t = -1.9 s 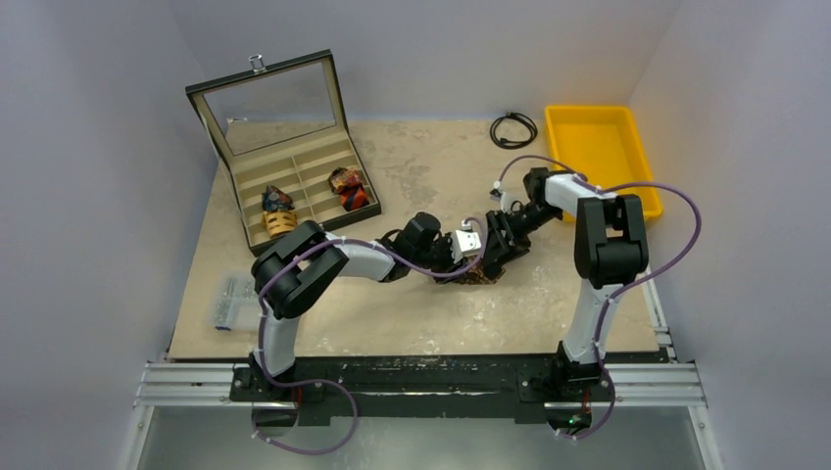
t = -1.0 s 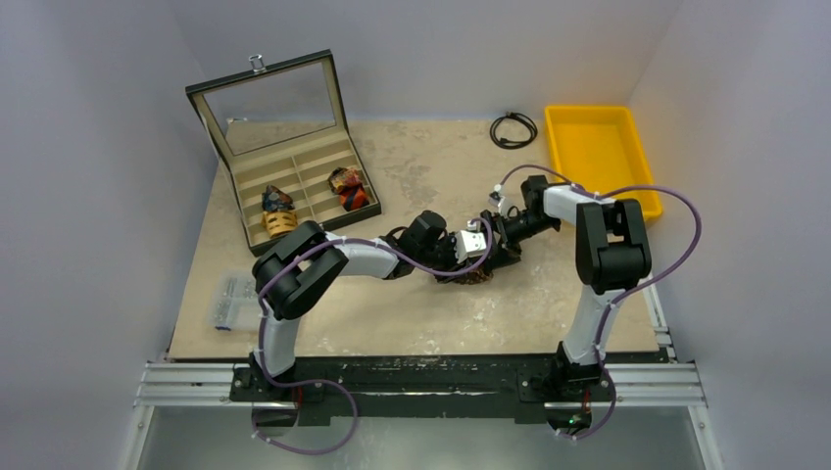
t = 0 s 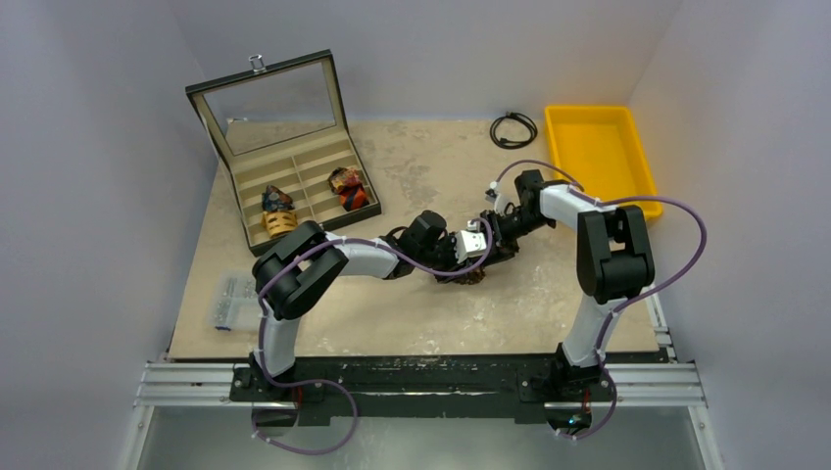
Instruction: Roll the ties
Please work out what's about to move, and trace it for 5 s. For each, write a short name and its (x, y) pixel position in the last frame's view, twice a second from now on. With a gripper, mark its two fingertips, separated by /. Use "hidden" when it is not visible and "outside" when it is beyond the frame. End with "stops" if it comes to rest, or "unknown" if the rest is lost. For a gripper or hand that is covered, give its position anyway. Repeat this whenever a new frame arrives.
brown patterned rolled tie: (469, 274) (467, 274) (464, 263) (460, 251) (456, 231) (431, 197) (405, 163) (394, 165) stops
robot's left gripper: (463, 267)/(465, 276) (459, 264)/(464, 284) (463, 256)/(471, 288) (464, 271)/(465, 279) (407, 215)/(424, 245) (350, 185)/(370, 189) (366, 172)/(372, 165) (386, 174)/(390, 167) (390, 170)/(392, 165) (393, 171)/(394, 167) (396, 174)/(397, 172)
robot's right gripper: (471, 264)/(476, 266) (473, 266)/(473, 266) (471, 266)/(471, 266) (467, 265)/(467, 265) (468, 227)/(468, 227) (446, 173)/(446, 173) (419, 163)/(419, 163) (409, 164)/(409, 164) (403, 169)/(403, 169) stops

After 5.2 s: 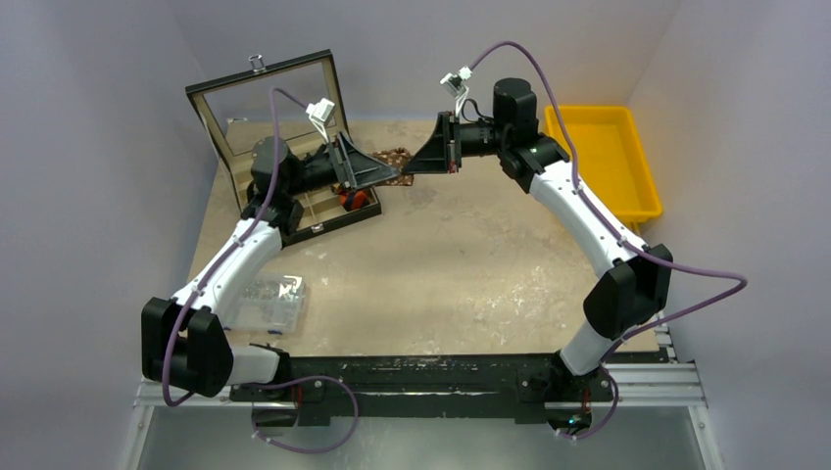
brown patterned rolled tie: (391, 168) (359, 165) (311, 163) (282, 167) (275, 178) (271, 181) (267, 185) stops
robot's left gripper: (395, 173)/(396, 171) (359, 171)/(364, 166) (298, 166)/(308, 160) (281, 173)/(292, 168) (278, 185)/(289, 180) (272, 195)/(283, 190) (266, 199)/(277, 194) (264, 200)/(275, 195) (262, 201)/(274, 197) (260, 203)/(277, 197) (252, 206)/(283, 195)
robot's right gripper: (403, 171)/(403, 171) (407, 167)/(416, 162) (428, 157)/(448, 156) (432, 163)/(454, 160) (433, 167)/(455, 165) stops

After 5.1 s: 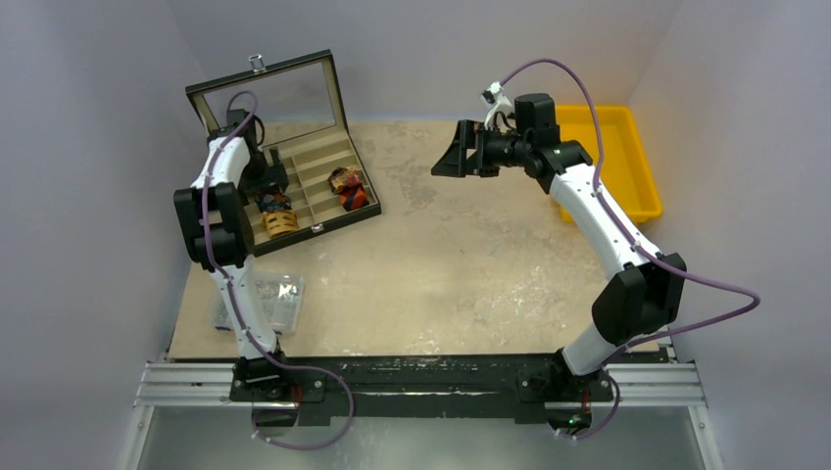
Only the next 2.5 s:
robot's left gripper: (251, 204)/(282, 193) (250, 195)/(278, 186) (259, 194)/(273, 189) (254, 202)/(280, 190) (240, 185)/(274, 173) (259, 133)/(301, 139)
robot's right gripper: (433, 170)/(455, 170) (432, 170)/(455, 170) (431, 171)/(454, 171) (431, 171)/(453, 171) (434, 170)/(456, 168) (493, 146)/(524, 142)

